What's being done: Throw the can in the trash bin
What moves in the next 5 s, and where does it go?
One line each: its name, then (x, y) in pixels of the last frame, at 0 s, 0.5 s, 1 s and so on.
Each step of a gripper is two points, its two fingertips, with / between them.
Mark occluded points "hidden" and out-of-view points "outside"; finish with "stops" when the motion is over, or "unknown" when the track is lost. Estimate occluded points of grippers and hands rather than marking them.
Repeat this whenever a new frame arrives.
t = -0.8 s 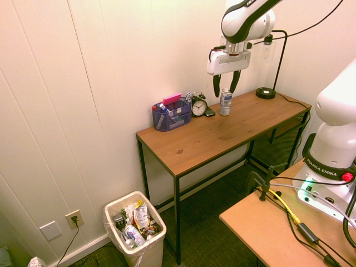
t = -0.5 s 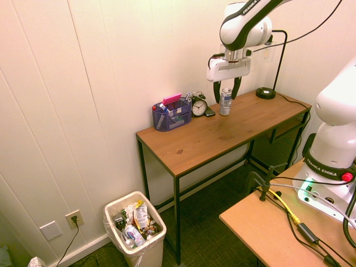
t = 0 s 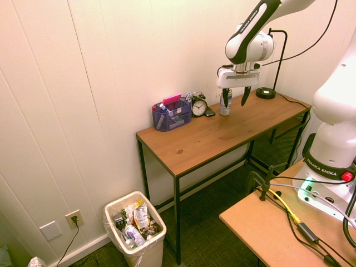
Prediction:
silver and blue drink can: (226, 102) (226, 102) (226, 102) (225, 102) (226, 101) (224, 92) (203, 80) (164, 79) (134, 120) (116, 143) (114, 181)
robot gripper: (226, 107)/(243, 106) (222, 100)/(238, 99) (220, 99)/(234, 97) (220, 100)/(231, 99) (222, 100)/(232, 100) (222, 92)/(231, 92) (201, 82)/(212, 81) (161, 82)/(175, 79) (130, 124)/(144, 119) (111, 148)/(124, 142) (103, 150)/(119, 143)

